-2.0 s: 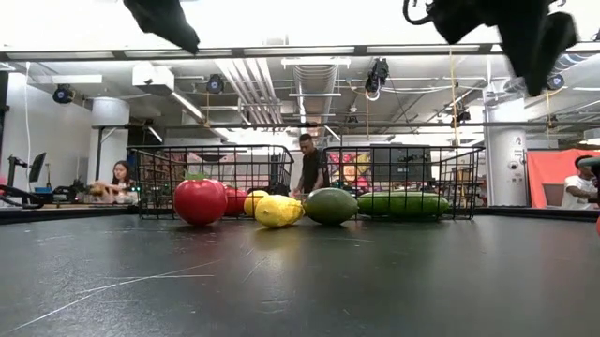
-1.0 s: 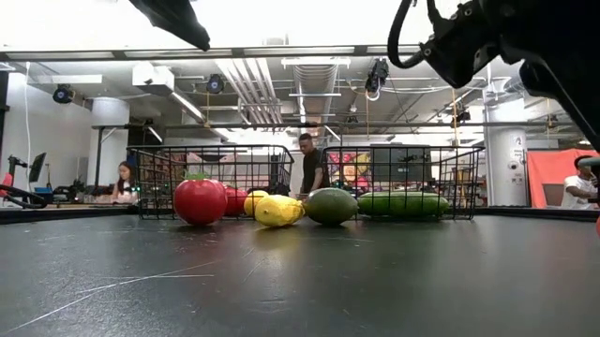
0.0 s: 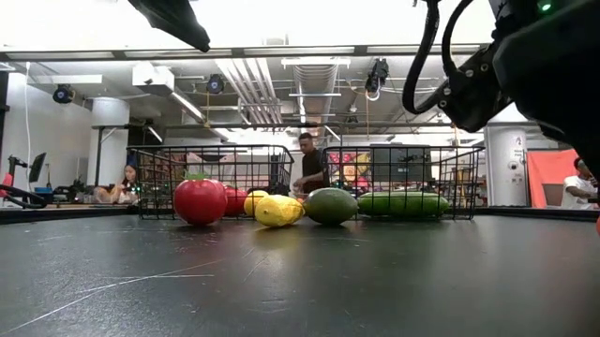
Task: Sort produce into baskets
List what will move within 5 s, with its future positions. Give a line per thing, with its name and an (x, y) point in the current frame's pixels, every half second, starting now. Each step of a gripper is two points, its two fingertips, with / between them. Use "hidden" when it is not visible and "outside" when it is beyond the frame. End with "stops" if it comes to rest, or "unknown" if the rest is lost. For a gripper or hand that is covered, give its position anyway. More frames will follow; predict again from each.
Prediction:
orange carrot: (598, 227) (598, 228) (574, 191) (372, 86) (364, 94) (404, 131) (400, 152) (404, 161) (397, 168) (397, 171) (380, 180)
left gripper: (205, 52)/(210, 44) (206, 52)/(210, 44) (206, 52)/(211, 44) (195, 60)/(202, 48) (178, 53)/(184, 43) (159, 43)/(165, 36) (161, 42)/(167, 36) (167, 37)/(172, 32) stops
right gripper: (598, 213)/(598, 227) (598, 229)/(598, 239) (523, 213)/(546, 212) (333, 64)/(361, 60) (331, 75)/(350, 72) (375, 127)/(382, 124) (370, 146)/(379, 141) (374, 155)/(382, 151) (367, 164)/(376, 157) stops

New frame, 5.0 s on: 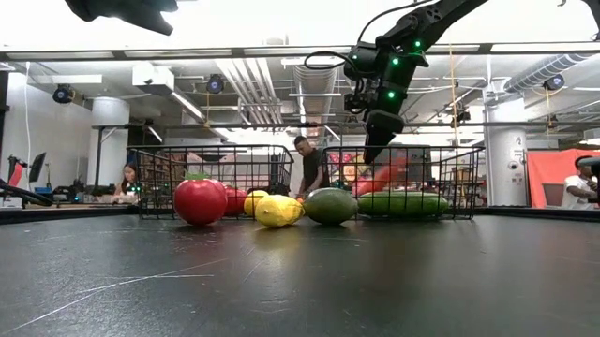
orange carrot: (380, 180) (376, 199) (375, 207) stops
yellow corn cob: (279, 211) (279, 211) (279, 211) (279, 211) (279, 211) (279, 211) (279, 211) (279, 211) (278, 211) (277, 194) (277, 114)
left gripper: (169, 36)/(173, 29) (169, 36)/(173, 29) (172, 38)/(176, 32) (193, 58)/(202, 50) (226, 87)/(241, 77) (257, 121)/(279, 112) (274, 169)/(300, 172) (264, 200)/(292, 211) (260, 206)/(286, 220) (256, 194)/(280, 211) (250, 117)/(276, 127)
right gripper: (367, 166)/(374, 156) (358, 139)/(365, 137) (359, 103)/(366, 104) (373, 77)/(379, 79) (390, 61)/(396, 64) (405, 48)/(410, 53) (411, 51)/(416, 55) (412, 56)/(417, 60) (411, 57)/(417, 61) (406, 57)/(410, 64) (380, 53)/(376, 78)

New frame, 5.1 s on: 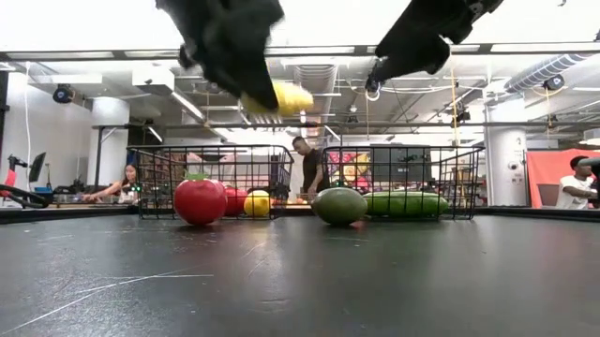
yellow corn cob: (277, 97) (240, 1) (244, 3) (248, 6) (263, 15) (315, 40) (365, 101) (414, 162) hidden hidden hidden
left gripper: (249, 101)/(276, 110) (214, 0)/(231, 7) (226, 0)/(240, 4) (238, 0)/(249, 4) (244, 10)/(254, 14) (243, 46)/(249, 26) (226, 31)/(230, 18) (208, 15)/(212, 11) (206, 20)/(209, 15) (203, 25)/(205, 20) (203, 36)/(208, 4)
right gripper: (375, 52)/(369, 81) (331, 0)/(333, 34) (291, 0)/(296, 15) (260, 0)/(268, 0) (267, 0)/(279, 1) (293, 15)/(311, 18) (343, 92)/(355, 91) (394, 169)/(399, 165) (393, 173)/(399, 167) (393, 177)/(398, 169) (383, 135)/(389, 134)

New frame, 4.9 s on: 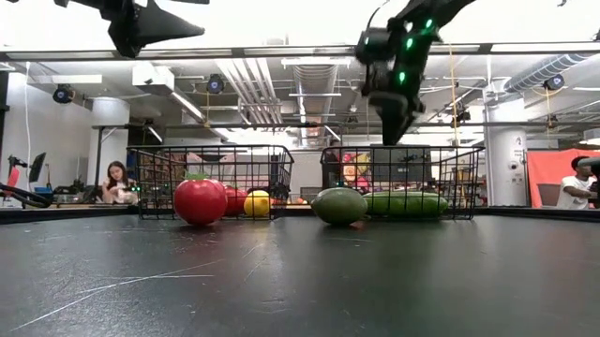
red tomato: (200, 201) (200, 201) (200, 201) (200, 201) (200, 201) (200, 201) (200, 201) (201, 201) (205, 184) (209, 144) (213, 103)
left gripper: (204, 32)/(209, 1) (200, 52)/(205, 17) (190, 79)/(204, 51) (183, 120)/(207, 115) (178, 154)/(207, 160) (178, 171)/(212, 182) (179, 187)/(211, 202) (183, 202)/(210, 218) (189, 191)/(211, 208) (192, 150)/(213, 164) (196, 108)/(214, 120)
right gripper: (387, 147)/(393, 145) (367, 86)/(373, 88) (354, 34)/(361, 49) (343, 24)/(350, 42) (340, 31)/(347, 48) (337, 28)/(345, 47) (337, 28)/(345, 47) (338, 30)/(346, 49) (340, 33)/(347, 52) (341, 36)/(348, 55) (343, 40)/(349, 58)

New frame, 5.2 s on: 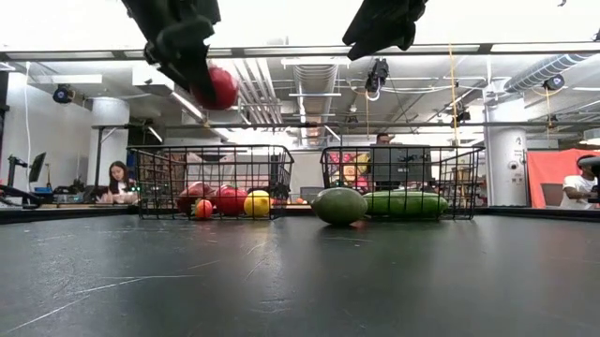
red tomato: (215, 87) (207, 110) (200, 133) (196, 152) (206, 161) (211, 173) (212, 177) (213, 180) (207, 191) (202, 198) (202, 198)
left gripper: (197, 92)/(215, 102) (193, 112)/(203, 122) (189, 133)/(191, 141) (187, 151)/(184, 158) (195, 161)/(197, 166) (199, 173)/(205, 179) (201, 178)/(206, 185) (202, 180)/(209, 186) (200, 173)/(209, 177) (204, 146)/(212, 149) (216, 113)/(224, 113)
right gripper: (343, 41)/(350, 59) (343, 44)/(350, 61) (343, 46)/(350, 63) (343, 48)/(350, 64) (342, 47)/(350, 64) (342, 47)/(350, 64) (342, 47)/(350, 64) (342, 47)/(350, 64) (342, 47)/(350, 64) (347, 69)/(356, 84) (354, 110)/(365, 121)

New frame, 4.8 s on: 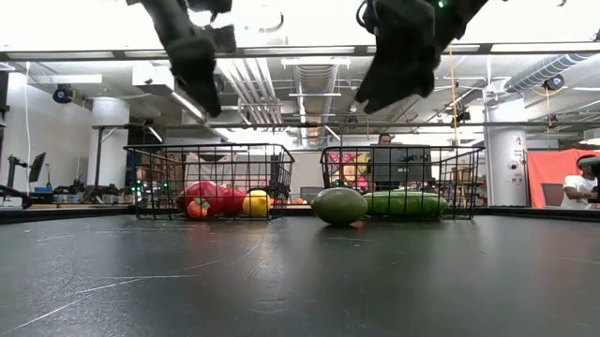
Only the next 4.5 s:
green avocado: (339, 206) (339, 206) (338, 206) (336, 206) (325, 191) (301, 155) (277, 119) (257, 84) (249, 68) (249, 66)
left gripper: (212, 114)/(218, 116) (223, 110)/(232, 108) (216, 86)/(223, 82) (208, 61)/(214, 56) (205, 50)/(209, 41) (210, 58)/(210, 42) (215, 66)/(211, 43) (225, 72)/(221, 48) (243, 69)/(250, 49) (246, 67)/(255, 55)
right gripper: (356, 100)/(367, 113) (352, 125)/(362, 132) (348, 158)/(352, 167) (344, 190)/(343, 201) (333, 195)/(328, 205) (311, 159)/(304, 163) (290, 123)/(280, 121) (271, 89)/(259, 81) (265, 76)/(254, 62) (266, 75)/(256, 61)

